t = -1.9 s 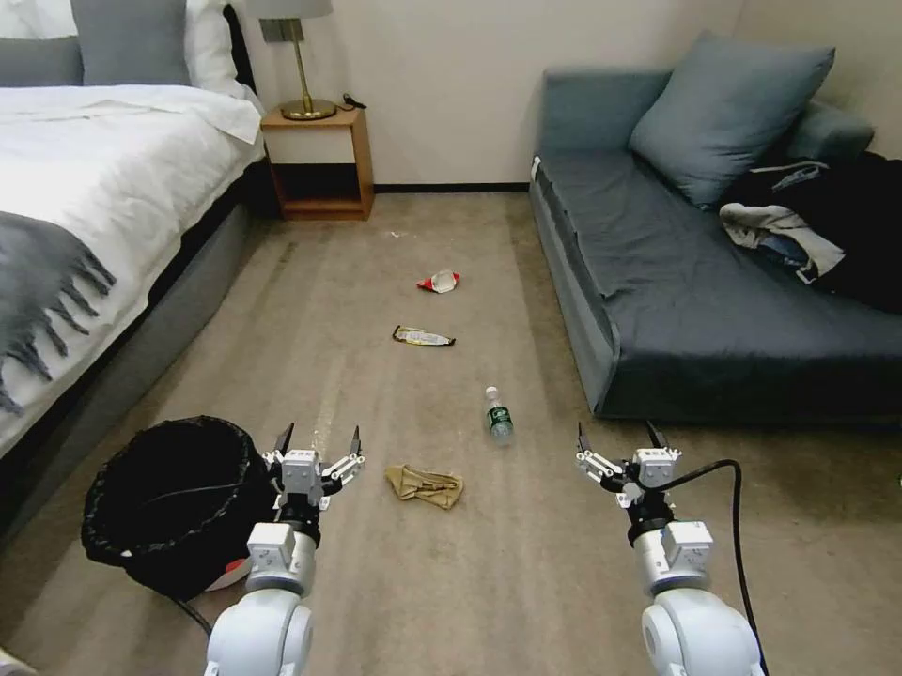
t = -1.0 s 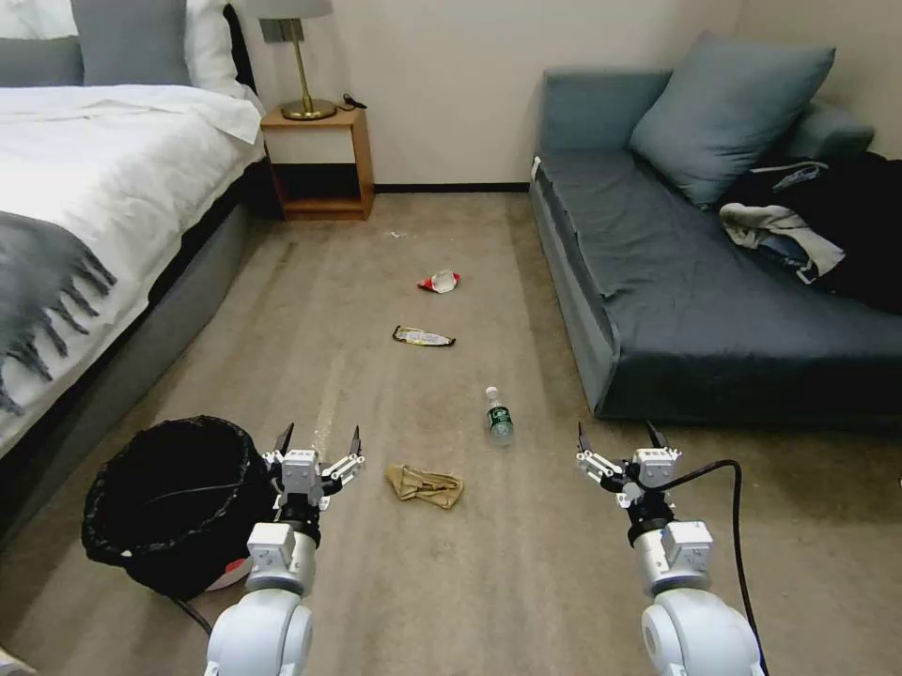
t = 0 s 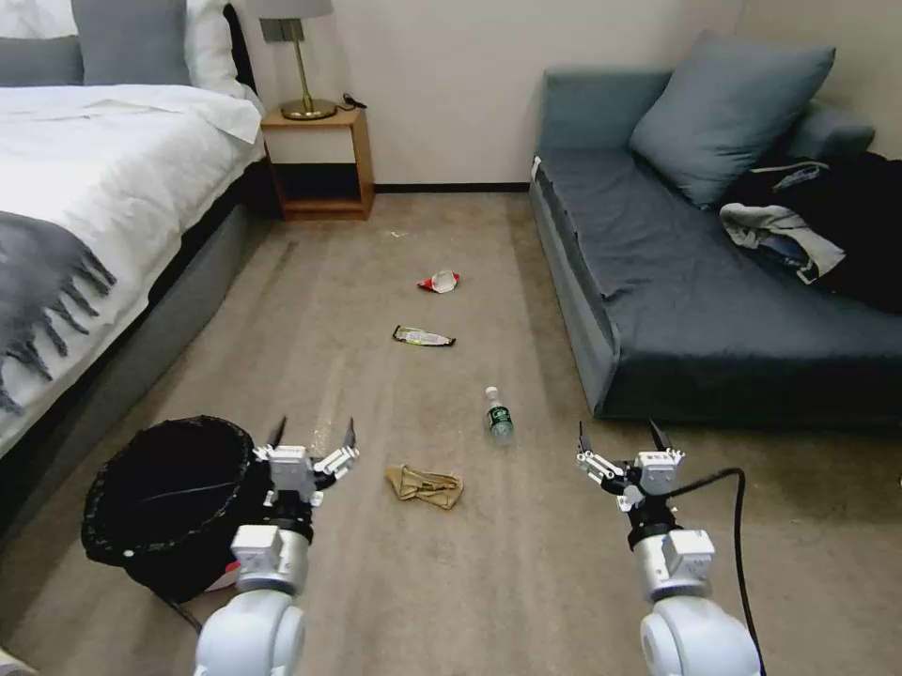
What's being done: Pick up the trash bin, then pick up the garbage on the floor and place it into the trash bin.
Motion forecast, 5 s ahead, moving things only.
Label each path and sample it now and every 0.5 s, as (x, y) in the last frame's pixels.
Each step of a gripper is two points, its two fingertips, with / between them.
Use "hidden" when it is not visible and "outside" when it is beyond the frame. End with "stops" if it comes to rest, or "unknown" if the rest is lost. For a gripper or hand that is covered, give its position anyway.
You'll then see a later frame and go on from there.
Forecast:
trash bin with black liner: (182, 507) (182, 507) (182, 507) (182, 507) (182, 507) (182, 507) (183, 508) (185, 488) (189, 455) (193, 422) (185, 413)
robot's left gripper: (288, 421)/(353, 422) (226, 373)/(305, 373) (250, 380)/(325, 386) (134, 416)/(205, 412) (74, 467)/(146, 457) (70, 512)/(141, 494) (96, 511)/(147, 501) (114, 506)/(127, 504) (100, 455)/(104, 454) (107, 394)/(111, 392) (87, 408)/(92, 407)
robot's right gripper: (650, 422)/(583, 425) (695, 421)/(605, 417) (683, 419)/(596, 420) (661, 416)/(581, 423) (657, 417)/(577, 425) (654, 418)/(575, 427) (656, 417)/(576, 427) (654, 417)/(575, 427) (650, 412)/(571, 420) (647, 402)/(568, 414) (645, 402)/(566, 414)

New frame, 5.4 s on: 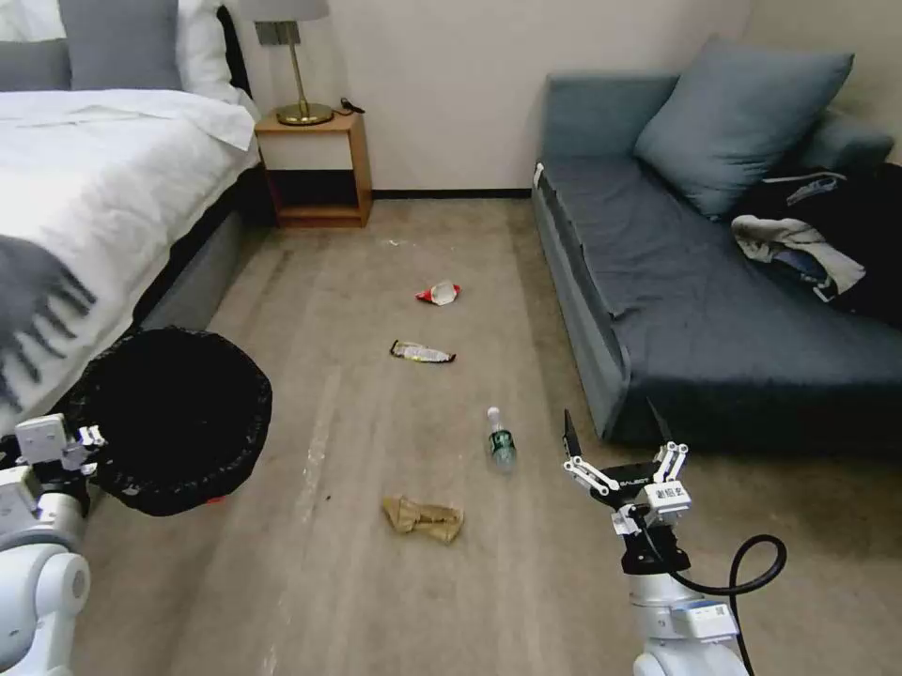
trash bin with black liner: (172, 420) (169, 424) (166, 431) (180, 431) (192, 432) (193, 435) (208, 437) (241, 440) (264, 439) (268, 437) (245, 439)
crumpled brown paper bag: (421, 518) (420, 563) (420, 563) (420, 563) (420, 563) (420, 561) (413, 510) (344, 415) (271, 386) (229, 409) (225, 428)
plastic water bottle with green label: (500, 441) (505, 475) (505, 475) (505, 475) (505, 475) (505, 475) (505, 475) (505, 475) (505, 475) (505, 475) hidden
yellow and silver snack wrapper: (421, 352) (420, 375) stops
robot's left gripper: (85, 409)/(89, 408) (82, 413)/(86, 412) (81, 416)/(86, 415) (109, 415)/(114, 414) (108, 414)/(113, 413) (110, 416)/(114, 415) (130, 418)/(135, 418) (179, 422)/(183, 422) (191, 418)/(195, 418) (201, 415)/(205, 415) (192, 417)/(196, 416)
robot's right gripper: (647, 403)/(568, 415) (641, 404)/(563, 416) (508, 466)/(462, 510) (454, 521)/(426, 574) (454, 532)/(433, 572) (446, 552)/(441, 562) (436, 528)/(436, 528) (382, 419)/(382, 420) (267, 410)/(267, 411) (279, 407)/(266, 420) (330, 390)/(292, 427)

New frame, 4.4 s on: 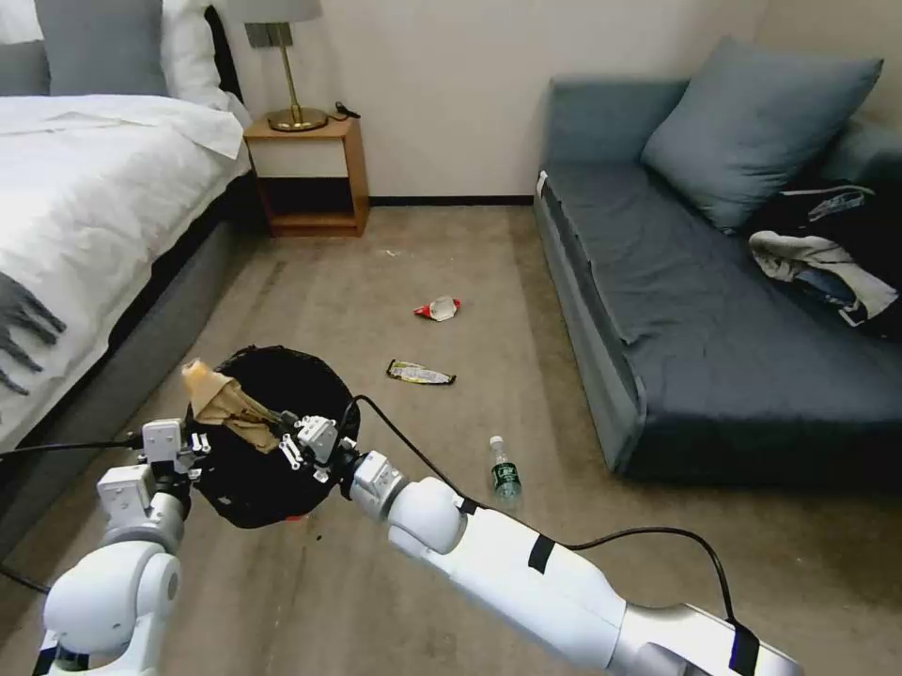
trash bin with black liner: (272, 437) (250, 439) (228, 441) (214, 443) (209, 444) (202, 445) (198, 445) (197, 446) (200, 447) (220, 450) (267, 453)
crumpled brown paper bag: (230, 406) (226, 424) (222, 442) (220, 454) (216, 455) (209, 456) (205, 456) (204, 456) (207, 457) (226, 460) (270, 463)
plastic water bottle with green label: (505, 475) hidden hidden hidden (505, 475) hidden (509, 535) (509, 535) (502, 520) (461, 474) (337, 403)
yellow and silver snack wrapper: (420, 375) (420, 375) (420, 375) (420, 375) (418, 387) (416, 407) stops
red and white wrapper: (438, 310) (438, 310) (438, 310) (438, 310) (437, 319) (435, 334) stops
robot's left gripper: (199, 416)/(203, 415) (190, 415)/(194, 415) (172, 418)/(176, 417) (137, 430)/(141, 430) (132, 431)/(136, 430) (124, 433)/(129, 432) (121, 430)/(125, 429) (115, 432)/(119, 432) (119, 432)/(123, 431) (146, 438)/(149, 437) (199, 437)/(203, 436)
robot's right gripper: (272, 413)/(265, 420) (319, 391)/(286, 424) (382, 355)/(330, 391) (497, 414)/(443, 448) (490, 430)/(435, 464) (491, 427)/(436, 460) (516, 506)/(470, 534) (528, 530)/(483, 549) (520, 539)/(496, 550) (484, 480)/(477, 483) (328, 418)/(320, 423)

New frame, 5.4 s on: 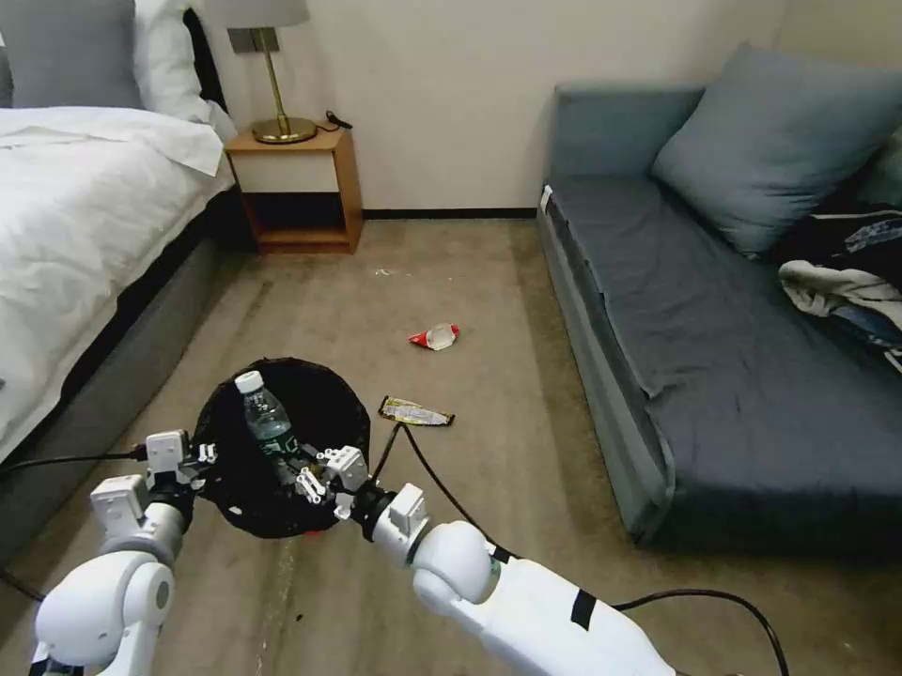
trash bin with black liner: (282, 448) (285, 445) (264, 442) (234, 443) (225, 447) (216, 451) (211, 453) (212, 451) (214, 449) (210, 447) (206, 447)
crumpled brown paper bag: (278, 455) (280, 452) (263, 451) (239, 454) (229, 458) (220, 462) (215, 464) (216, 461) (217, 459) (213, 457) (209, 457)
plastic water bottle with green label: (271, 425) (288, 432) (291, 448) (276, 454) (267, 456) (257, 458) (251, 458) (253, 456) (254, 453) (251, 451) (247, 450)
yellow and silver snack wrapper: (416, 413) (416, 413) (416, 413) (415, 420) (413, 439) (411, 458) (409, 478) (407, 501) (405, 525) (404, 534) (404, 534)
red and white wrapper: (435, 338) (435, 338) (435, 338) (435, 343) (434, 355) (433, 367) (433, 381) (433, 396) (433, 412) stops
robot's left gripper: (211, 428)/(215, 427) (213, 424)/(217, 424) (211, 424)/(215, 423) (147, 428)/(151, 428) (136, 436)/(139, 435) (136, 437)/(140, 436) (133, 436)/(137, 436) (134, 434)/(138, 434) (137, 433)/(140, 432) (130, 429)/(133, 428) (124, 431)/(128, 430)
robot's right gripper: (291, 445)/(284, 452) (311, 431)/(281, 454) (336, 421)/(284, 462) (473, 393)/(420, 424) (491, 438)/(438, 468) (487, 437)/(435, 468) (482, 435)/(430, 467) (470, 434)/(420, 467) (452, 489)/(416, 529) (459, 519)/(432, 565) (458, 517)/(435, 561)

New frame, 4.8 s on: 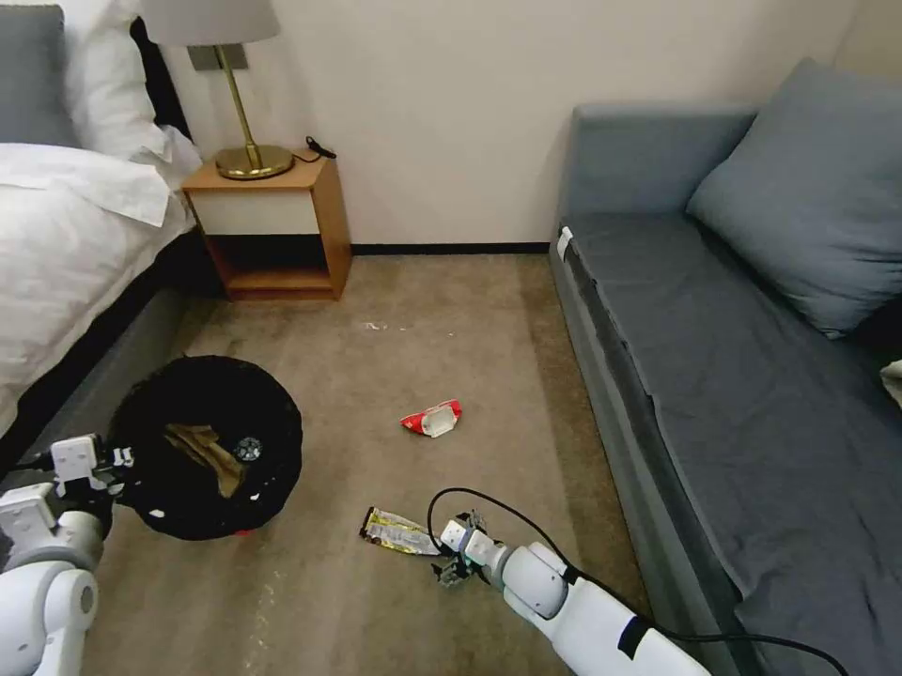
trash bin with black liner: (206, 446) (206, 447) (206, 448) (207, 450) (204, 449) (206, 449) (230, 456) (257, 461) (273, 457) stops
crumpled brown paper bag: (209, 456) (209, 457) (210, 458) (210, 460) (207, 459) (209, 459) (230, 465) (253, 468) (269, 464) stops
plastic water bottle with green label: (247, 449) (248, 450) (248, 451) (248, 453) (245, 451) (247, 452) (268, 461) (290, 465) (306, 463) stops
yellow and silver snack wrapper: (404, 534) (404, 534) (404, 534) (404, 534) (404, 534) (400, 535) (397, 421) (359, 382) (317, 393) (288, 408) (292, 438)
robot's left gripper: (125, 430)/(128, 430) (128, 431)/(131, 430) (126, 432)/(130, 432) (128, 434)/(131, 433) (125, 434)/(129, 433) (126, 434)/(129, 433) (155, 438)/(158, 438) (187, 440)/(190, 440) (206, 435)/(209, 435) stops
robot's right gripper: (457, 518)/(432, 565) (454, 522)/(439, 550) (443, 535)/(442, 539) (437, 528)/(424, 557) (444, 527)/(433, 553) (436, 531)/(436, 532) (434, 433)/(434, 433) (404, 367)/(404, 367) (346, 377)/(346, 378) (308, 392)/(308, 392) (298, 401)/(305, 411)

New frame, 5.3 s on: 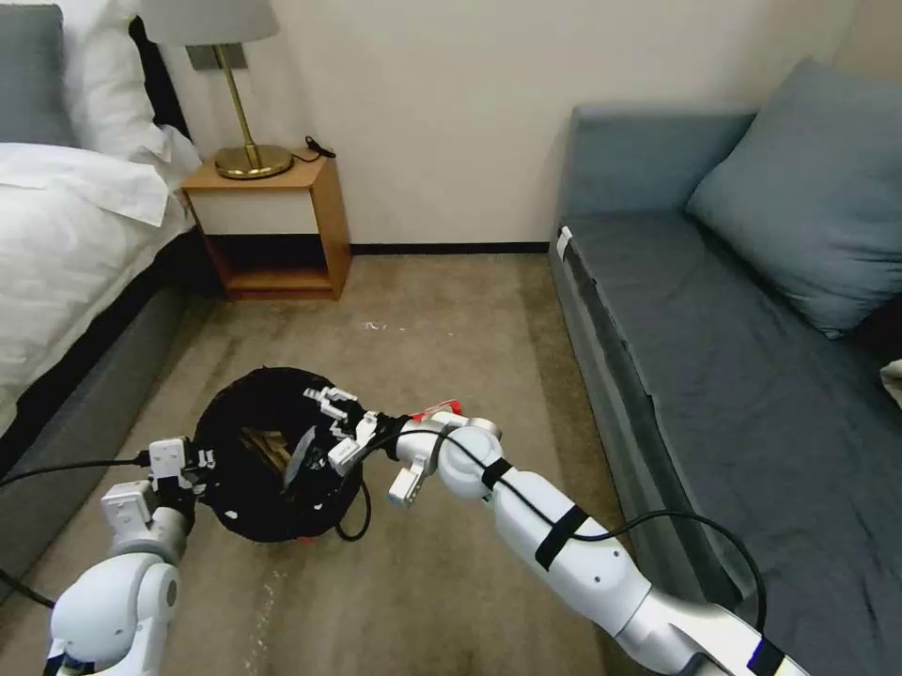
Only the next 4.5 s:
trash bin with black liner: (279, 453) (235, 452) (216, 460) (206, 462) (205, 460) (205, 460) (202, 461) (204, 460) (211, 461) (229, 466)
crumpled brown paper bag: (272, 459) (237, 462) (216, 469) (204, 470) (203, 468) (203, 467) (200, 469) (201, 467) (208, 468) (224, 473)
plastic water bottle with green label: (311, 459) (276, 455) (258, 461) (249, 463) (247, 461) (247, 460) (245, 461) (246, 460) (253, 461) (269, 468)
yellow and silver snack wrapper: (299, 458) (248, 465) (229, 474) (219, 476) (218, 473) (219, 472) (217, 473) (217, 472) (223, 473) (240, 477)
red and white wrapper: (433, 418) (433, 418) (432, 419) (431, 442) (430, 496) (429, 521) (430, 520) (429, 519) (428, 514) (409, 437)
robot's left gripper: (207, 434)/(210, 434) (160, 439)/(164, 438) (139, 446)/(142, 446) (131, 449)/(135, 448) (129, 447)/(133, 446) (130, 445)/(133, 444) (127, 447)/(130, 446) (130, 446)/(133, 445) (134, 447)/(137, 446) (154, 451)/(158, 450)
robot's right gripper: (298, 385)/(309, 412) (419, 351)/(374, 394) (483, 394)/(429, 421) (480, 399)/(427, 427) (474, 393)/(423, 423) (456, 449)/(424, 491) (445, 474)/(429, 523) (430, 504)/(424, 538) (433, 514)/(432, 522) (413, 434)/(413, 434)

